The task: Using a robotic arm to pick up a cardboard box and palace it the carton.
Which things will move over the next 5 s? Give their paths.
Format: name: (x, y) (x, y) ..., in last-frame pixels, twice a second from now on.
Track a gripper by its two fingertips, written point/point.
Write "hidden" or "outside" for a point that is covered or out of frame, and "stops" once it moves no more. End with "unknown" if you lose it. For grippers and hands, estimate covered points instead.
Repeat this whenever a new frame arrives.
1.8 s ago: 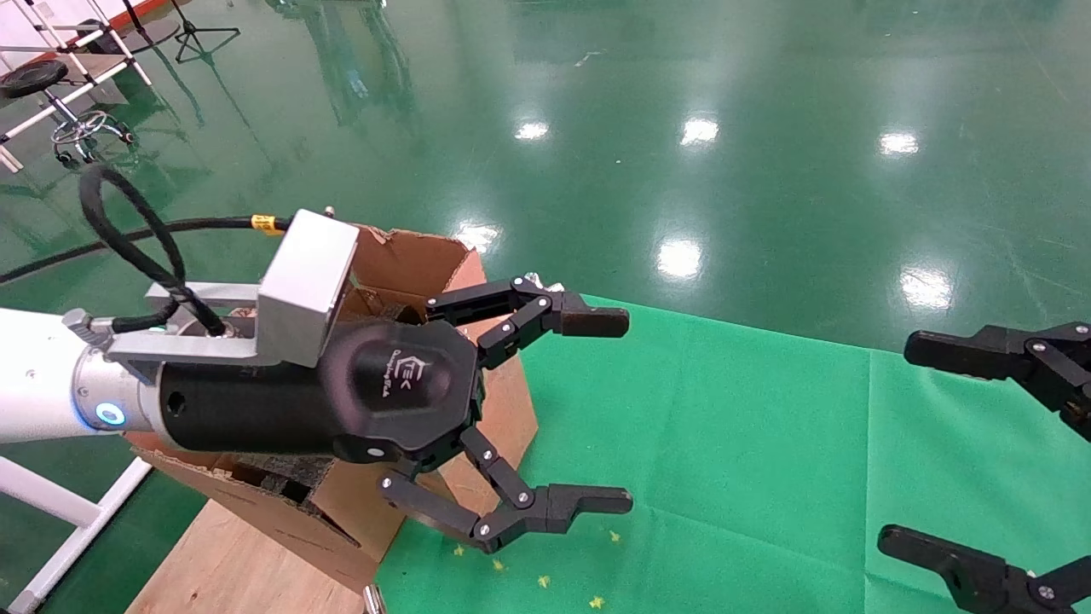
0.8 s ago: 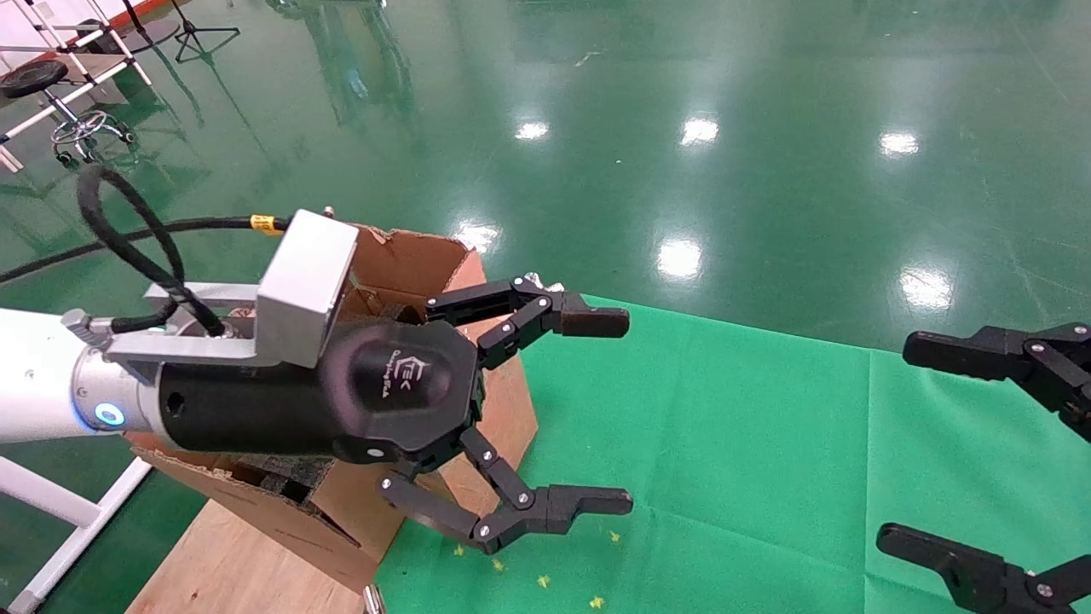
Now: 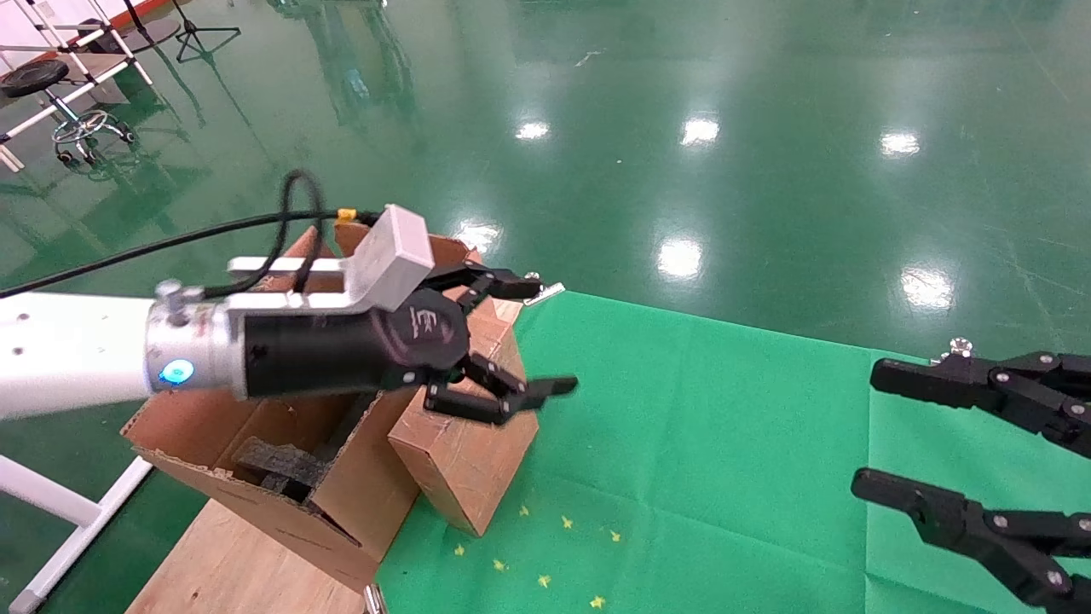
small cardboard box: (464, 426) (464, 426) (464, 426) (464, 426) (463, 425) (461, 423) (459, 390) (379, 276) (292, 207) (268, 307) (267, 359)
robot's left gripper: (565, 370)/(541, 289) (505, 324)/(470, 272) (503, 357)/(465, 312) (499, 385)/(462, 340) (498, 389)/(462, 344) (498, 383)/(467, 346) (492, 325)/(475, 305) (410, 160)/(397, 149) (284, 159)/(269, 149) (267, 256)/(253, 247) (274, 294)/(261, 287)
robot's right gripper: (1062, 584)/(1075, 440) (1043, 527)/(1048, 475) (1041, 505)/(1043, 493) (1042, 504)/(1043, 494) (1042, 506)/(1043, 492) (1044, 532)/(1051, 471) (1065, 588)/(1078, 438) outside outside stops

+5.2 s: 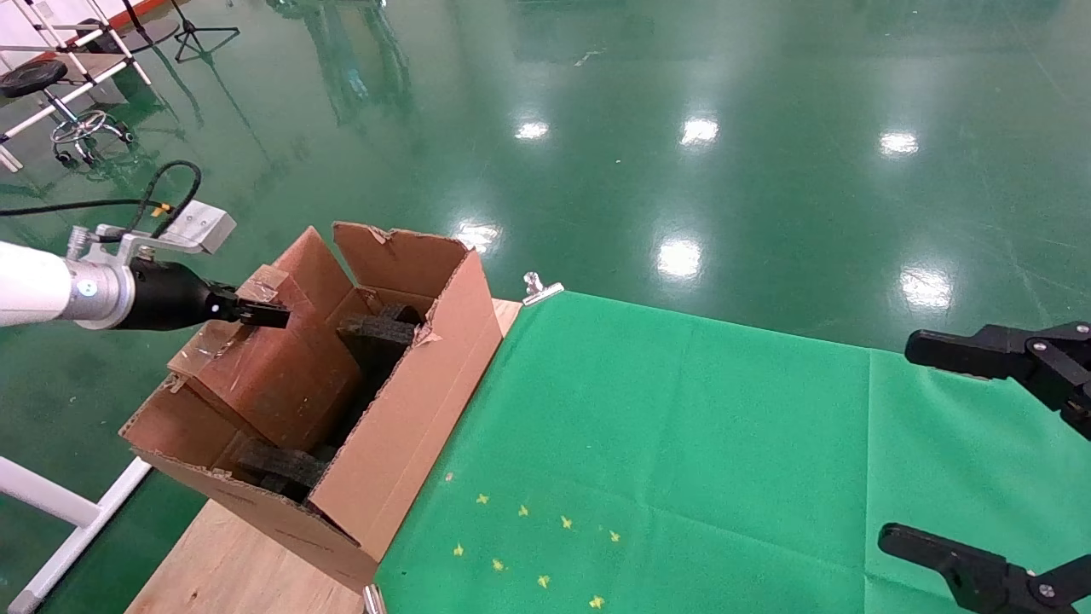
small cardboard box: (273, 367) (285, 384) (290, 393) (301, 399) (321, 399) (339, 433) stops
robot's left gripper: (280, 303)/(267, 296) (298, 337)/(286, 331) (309, 367)/(298, 360) (309, 367)/(297, 360) (306, 328)/(282, 315) (318, 264)/(278, 239) (357, 252)/(313, 222) (437, 245)/(399, 206) (516, 268)/(485, 212) (586, 361)/(570, 261) (610, 512)/(616, 348)

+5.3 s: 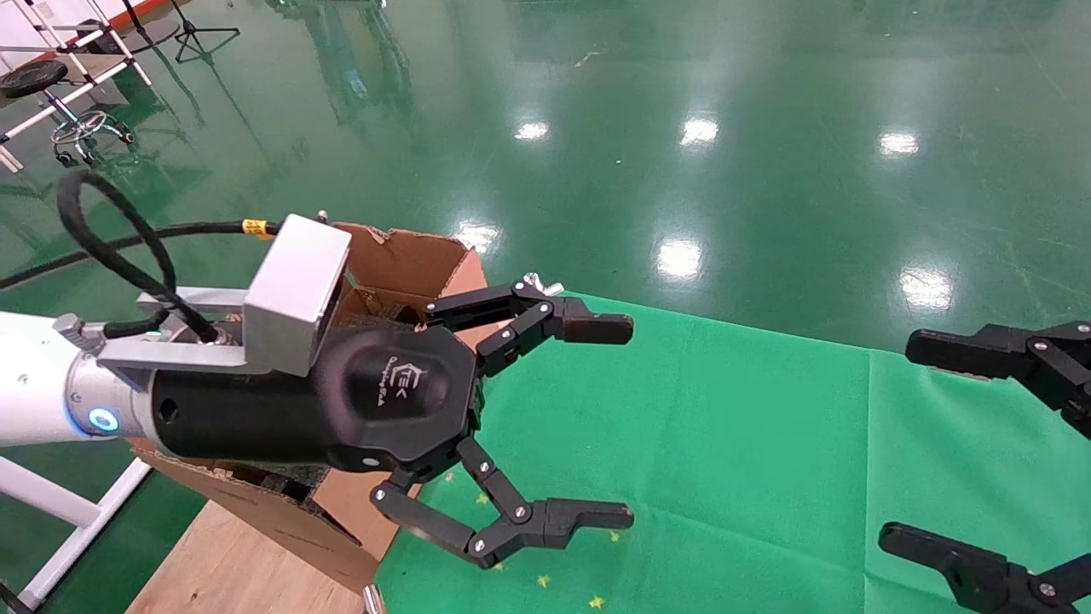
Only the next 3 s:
robot's left gripper: (610, 510)/(615, 346) (610, 493)/(612, 337) stops

